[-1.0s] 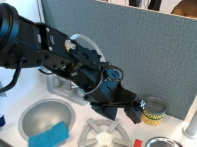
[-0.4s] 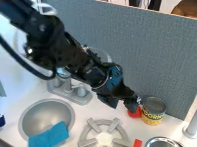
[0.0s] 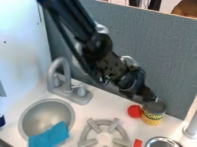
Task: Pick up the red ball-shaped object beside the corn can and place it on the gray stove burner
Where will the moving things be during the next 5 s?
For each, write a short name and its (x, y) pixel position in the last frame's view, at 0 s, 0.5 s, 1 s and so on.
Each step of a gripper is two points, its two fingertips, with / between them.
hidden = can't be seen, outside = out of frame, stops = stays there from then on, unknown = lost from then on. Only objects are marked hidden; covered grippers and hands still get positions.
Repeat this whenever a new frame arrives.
red ball: (135, 111) (135, 111) (135, 111) (135, 111) (135, 111) (135, 111) (135, 111) (134, 113) (133, 114) (120, 111) (99, 104)
corn can: (153, 111) (153, 111) (153, 111) (153, 111) (153, 111) (154, 111) (154, 111) (156, 112) (158, 113) stops
black robot gripper: (153, 103)/(138, 101) (155, 109)/(146, 103) (135, 107)/(133, 101) (124, 104)/(126, 98) (126, 111)/(127, 103) (131, 117)/(132, 107) (136, 123)/(136, 111) (137, 123)/(134, 111) (138, 123)/(132, 112) (126, 119)/(118, 108) (106, 112)/(97, 102)

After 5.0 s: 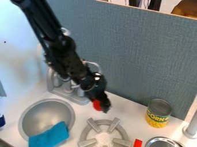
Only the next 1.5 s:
red ball: (99, 104) (99, 114) (99, 124) (99, 133)
black robot gripper: (106, 112)/(97, 102) (106, 122)/(97, 111) (106, 132)/(97, 121) (106, 142)/(97, 130)

